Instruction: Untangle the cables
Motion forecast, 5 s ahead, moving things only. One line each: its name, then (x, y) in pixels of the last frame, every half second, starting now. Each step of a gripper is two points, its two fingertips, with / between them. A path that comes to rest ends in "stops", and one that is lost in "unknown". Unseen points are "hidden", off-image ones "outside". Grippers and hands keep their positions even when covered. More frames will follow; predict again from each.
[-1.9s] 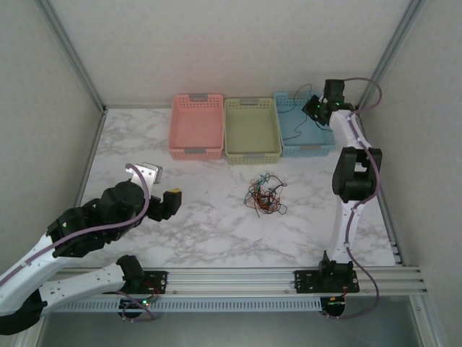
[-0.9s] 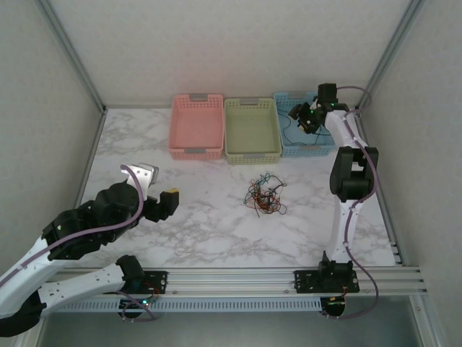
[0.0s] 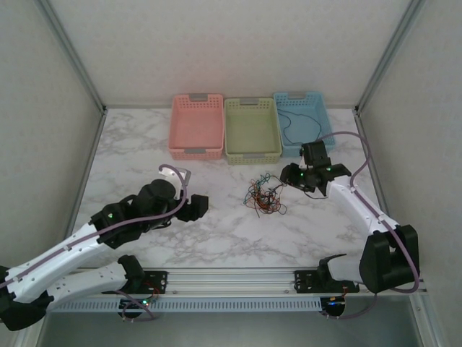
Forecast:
long teal cable: (261, 189) (261, 189) (261, 189) (267, 189) (259, 194) (252, 199) (254, 199) (254, 199) (251, 195) (226, 181) (204, 171)
short teal cable: (260, 192) (260, 192) (260, 192) (268, 192) (260, 196) (253, 199) (255, 200) (255, 201) (252, 198) (235, 183) (219, 174)
black cable: (266, 196) (266, 196) (266, 196) (272, 192) (264, 194) (258, 197) (260, 199) (260, 200) (256, 200) (251, 187) (248, 176)
orange cable: (265, 197) (265, 197) (265, 197) (272, 196) (264, 198) (261, 200) (262, 200) (262, 200) (258, 199) (246, 186) (235, 173)
robot's left gripper: (182, 191)/(204, 195) (186, 191)/(207, 194) (181, 190)/(202, 194) (179, 191)/(201, 194) (206, 195)/(225, 199) (234, 176)/(251, 178) (238, 175)/(253, 185) (249, 184)/(255, 198) (255, 188)/(255, 188) (198, 163)/(198, 164) (156, 173)/(157, 173)
robot's right gripper: (283, 176)/(292, 180) (280, 185)/(287, 189) (278, 182)/(285, 187) (281, 177)/(281, 177) (268, 167)/(268, 167) (262, 172)/(262, 172) (261, 173)/(261, 173) (259, 171)/(260, 171) (259, 171)/(260, 171) (275, 166)/(276, 166) (289, 171)/(289, 171)

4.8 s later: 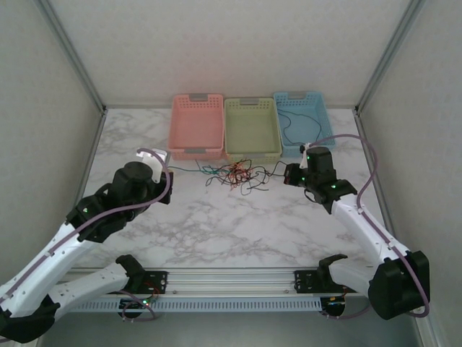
long teal cable: (206, 171) (193, 172) (185, 177) (189, 181) (191, 177) (182, 170) (154, 173) (189, 170) (195, 125) (202, 118) (209, 121)
short teal cable: (222, 172) (215, 173) (206, 178) (203, 184) (216, 179) (234, 173) (242, 184) (239, 184) stops
black cable: (249, 177) (249, 176) (247, 180) (248, 182) (261, 179) (276, 176) (277, 181) (274, 181) stops
orange cable: (238, 174) (230, 174) (224, 180) (223, 183) (237, 180) (255, 177) (257, 187) (255, 187) stops
robot's left gripper: (166, 170)/(166, 170) (137, 172)/(138, 172) (129, 175)/(129, 175) (140, 181)/(141, 181) (117, 174)/(117, 174) (92, 174)/(93, 174) (118, 179)/(118, 179) (137, 164)/(138, 164) (149, 116)/(149, 116) (165, 113)/(165, 113) (186, 123)/(186, 123)
robot's right gripper: (288, 169)/(288, 170) (293, 175)/(293, 175) (287, 175)/(287, 175) (284, 172)/(284, 172) (321, 171)/(321, 171) (348, 183)/(348, 183) (331, 181)/(331, 181) (324, 182)/(324, 183) (322, 183)/(322, 183) stops

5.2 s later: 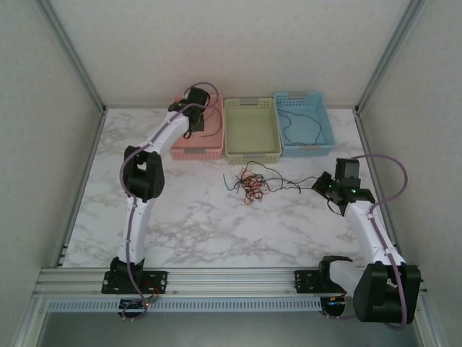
long teal cable: (212, 122) (206, 121) (200, 120) (195, 119) (196, 119) (206, 124) (211, 129) (208, 133) (207, 133) (202, 131) (200, 130)
robot's left gripper: (189, 125)/(189, 125) (176, 125)/(194, 125) (157, 116)/(179, 111) (143, 109)/(159, 99) (161, 104)/(162, 104) (172, 109)/(172, 109) (194, 124)/(194, 124) (187, 132)/(193, 131) (180, 121)/(194, 119) (187, 143)/(202, 141) (215, 187)/(227, 192)

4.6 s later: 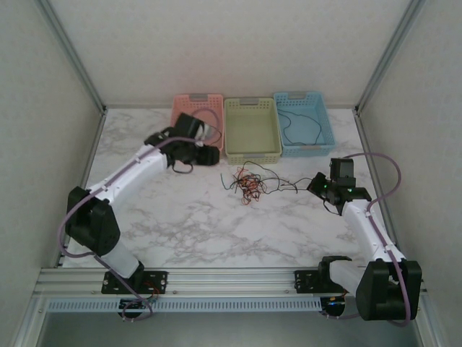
short teal cable: (235, 182) (235, 182) (235, 182) (235, 181) (228, 175) (214, 176) (213, 181) (212, 184) (212, 186) (213, 191) (221, 194)
black cable: (270, 181) (270, 181) (270, 181) (269, 181) (263, 184) (246, 190) (223, 197) (222, 198) (222, 199) (226, 198) (235, 195)
orange cable: (250, 186) (250, 186) (250, 186) (248, 187) (240, 188) (222, 192) (211, 198) (213, 198) (216, 198) (220, 198) (231, 193)
robot's left gripper: (201, 157)/(215, 157) (218, 187)/(230, 194) (225, 188)/(234, 194) (228, 185)/(231, 187) (216, 174)/(217, 175) (195, 186)/(195, 186) (196, 189)/(197, 189) (200, 191)/(201, 191) (197, 189)/(202, 191) (191, 194)/(204, 198) (195, 200)/(208, 201)
robot's right gripper: (314, 184)/(314, 185) (314, 184)/(314, 184) (314, 184)/(314, 184) (314, 184)/(314, 184) (318, 183)/(318, 183) (298, 176)/(309, 182) (236, 198)/(251, 189) (202, 198)/(215, 186) (210, 186)/(210, 186) (216, 187)/(217, 187) (230, 180)/(230, 179)

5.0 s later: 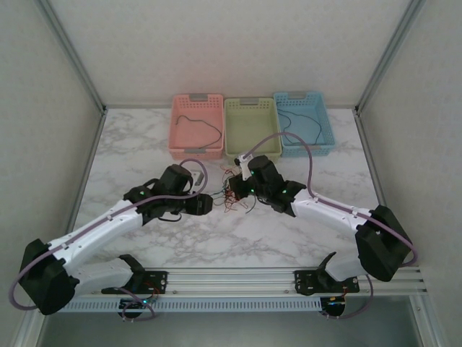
short teal cable: (222, 194) (223, 196) (223, 197) (218, 195) (200, 183) (185, 168) (193, 136) (201, 125) (205, 131) stops
black cable: (236, 195) (238, 195) (238, 195) (238, 195) (258, 196) (280, 196) (278, 196) (277, 198) (280, 202) (284, 208) (287, 212)
orange cable: (232, 193) (233, 195) (234, 195) (235, 194) (249, 191) (265, 187) (267, 189) (268, 191) (268, 195) (264, 200) (262, 204)
robot's left gripper: (196, 200)/(209, 202) (205, 194)/(218, 199) (210, 200)/(222, 204) (215, 205)/(220, 206) (207, 197)/(207, 197) (193, 182)/(193, 182) (201, 133)/(201, 133) (204, 118)/(208, 116) (193, 127)/(205, 124) (217, 188)/(228, 189) (243, 186)/(252, 191)
robot's right gripper: (230, 180)/(230, 180) (231, 183)/(231, 183) (232, 183)/(232, 183) (233, 183)/(234, 183) (251, 176)/(252, 176) (270, 179)/(271, 179) (271, 180)/(272, 180) (273, 184)/(274, 184) (275, 186)/(275, 186) (266, 185)/(267, 185) (258, 192)/(259, 192)

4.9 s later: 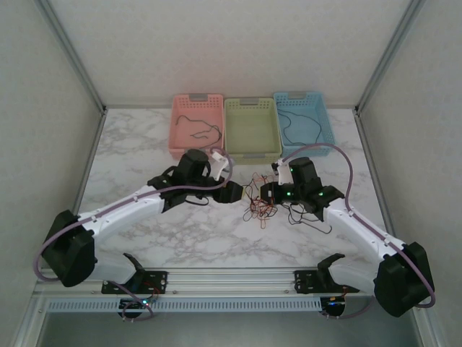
black cable: (287, 212) (287, 213) (279, 211) (271, 211) (267, 211) (266, 213) (263, 213) (256, 207) (269, 202) (283, 197) (292, 194)
orange cable: (262, 203) (261, 205) (254, 206) (244, 209) (238, 210) (236, 209) (230, 205) (216, 200) (206, 195) (197, 190) (191, 187)
robot's left gripper: (235, 187)/(245, 190) (251, 190)/(258, 194) (246, 184)/(246, 184) (217, 175)/(217, 175) (205, 176)/(206, 176) (201, 176)/(202, 176) (180, 171)/(180, 171) (128, 164)/(129, 164) (88, 162)/(89, 162) (36, 171)/(37, 171) (0, 178)/(1, 178)
robot's right gripper: (259, 192)/(259, 192) (258, 192)/(258, 192) (252, 191)/(266, 190) (254, 191)/(268, 189) (250, 205)/(261, 203) (252, 220)/(261, 219) (258, 214)/(259, 213) (258, 206)/(259, 206) (283, 189)/(284, 189) (305, 189)/(305, 189) (311, 191)/(311, 191)

